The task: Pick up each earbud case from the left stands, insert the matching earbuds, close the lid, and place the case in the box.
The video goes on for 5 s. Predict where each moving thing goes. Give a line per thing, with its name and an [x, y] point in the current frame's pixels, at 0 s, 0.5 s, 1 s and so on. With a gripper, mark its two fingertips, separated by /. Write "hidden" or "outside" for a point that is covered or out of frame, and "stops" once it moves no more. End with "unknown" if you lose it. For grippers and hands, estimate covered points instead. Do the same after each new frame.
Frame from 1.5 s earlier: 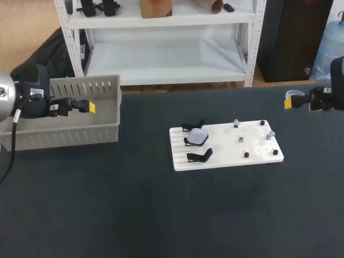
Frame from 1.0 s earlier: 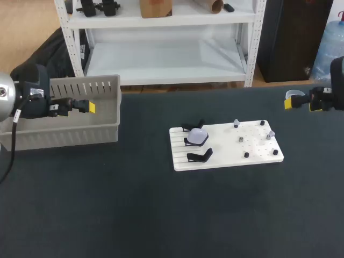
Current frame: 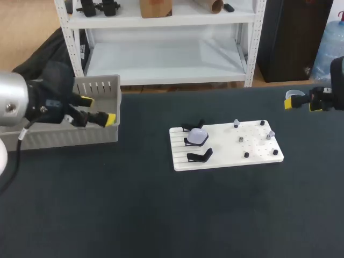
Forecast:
robot's left gripper: [93, 104]/[113, 118] [126, 113]/[135, 141] [143, 113]/[149, 140] [144, 114]/[151, 141] [161, 120]/[167, 144] [180, 123]/[183, 144] [181, 123]/[184, 144] [186, 129]/[188, 142] [192, 135]/[194, 144] [197, 135]/[199, 144] [196, 136]/[198, 144]

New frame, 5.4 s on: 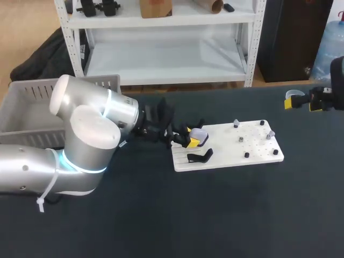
lavender earbud case: [198, 136] [197, 134] [196, 123] [198, 115] [208, 113] [212, 113] [212, 115] [204, 110] [195, 104] [188, 100] [184, 100]
robot's left gripper: [196, 137]/[197, 142] [196, 136]/[197, 141] [191, 124]/[192, 129] [196, 113]/[198, 118] [207, 112]/[207, 118] [212, 114]/[212, 120] [212, 116]/[212, 122] [208, 118]/[209, 124] [195, 110]/[196, 116] [189, 103]/[190, 108] [184, 102]/[185, 108]
robot's right gripper: [287, 106]/[310, 108] [287, 106]/[310, 108] [287, 106]/[310, 108] [257, 113]/[280, 113] [233, 121]/[256, 119] [219, 122]/[241, 119] [220, 120]/[242, 118] [222, 112]/[244, 110] [247, 119]/[272, 112] [263, 133]/[290, 124] [270, 140]/[297, 126]

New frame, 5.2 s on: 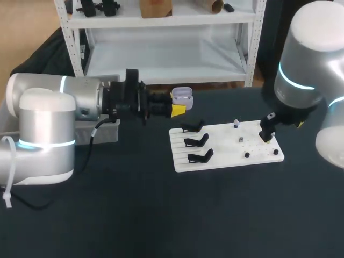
lavender earbud: [271, 134] [271, 134] [271, 134] [271, 134] [271, 134] [271, 134] [273, 131] [280, 120] [280, 120] [267, 119] [254, 118]
robot's right gripper: [269, 140]/[296, 125] [265, 149]/[289, 131] [264, 145]/[287, 132] [270, 138]/[280, 132] [270, 139]/[279, 134] [271, 139]/[278, 136] [272, 134]/[277, 131] [277, 124]/[282, 122] [280, 126]/[286, 124] [270, 129]/[277, 129] [252, 123]/[259, 125]

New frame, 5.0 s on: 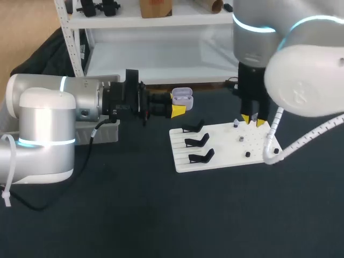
lavender earbud: [254, 118] [243, 118] hidden hidden [187, 94] [186, 95] [186, 97] stops
robot's right gripper: [252, 123]/[259, 125] [243, 121]/[249, 124] [210, 104]/[216, 107] [193, 97]/[198, 100] [184, 96]/[190, 98] [184, 98]/[190, 99] [185, 98]/[191, 99] [186, 100]/[192, 101] [183, 100]/[193, 102] [181, 92]/[192, 94] [199, 97]/[216, 99]

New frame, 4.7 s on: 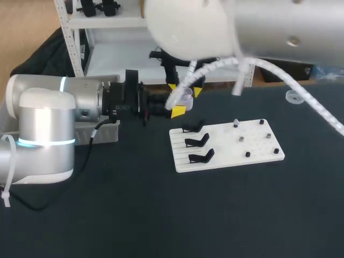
lavender earbud: [236, 123] [236, 123] [236, 123] [236, 123] [236, 123] [236, 123] [236, 123] [236, 123] [236, 123] [236, 122] [237, 115]
robot's right gripper: [181, 92]/[196, 94] [214, 101]/[232, 104] [221, 110]/[246, 117] [215, 109]/[247, 120] [220, 115]/[251, 125] [229, 119]/[243, 124] [231, 123]/[243, 126] [232, 123]/[241, 126] [234, 124]/[240, 126] [235, 125]/[240, 127] [236, 118]/[241, 120]

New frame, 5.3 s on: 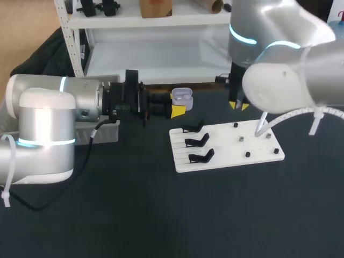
lavender earbud: [239, 104] [223, 93] [204, 92] [188, 93] [181, 93] [181, 91] [180, 93] [180, 97] stops
robot's right gripper: [237, 107]/[243, 108] [220, 96]/[227, 96] [202, 90]/[209, 89] [183, 97]/[190, 95] [175, 97]/[181, 95] [178, 95]/[184, 93] [177, 97]/[183, 95] [177, 99]/[183, 97] [174, 100]/[185, 95] [172, 87]/[183, 82] [182, 82]/[192, 80]

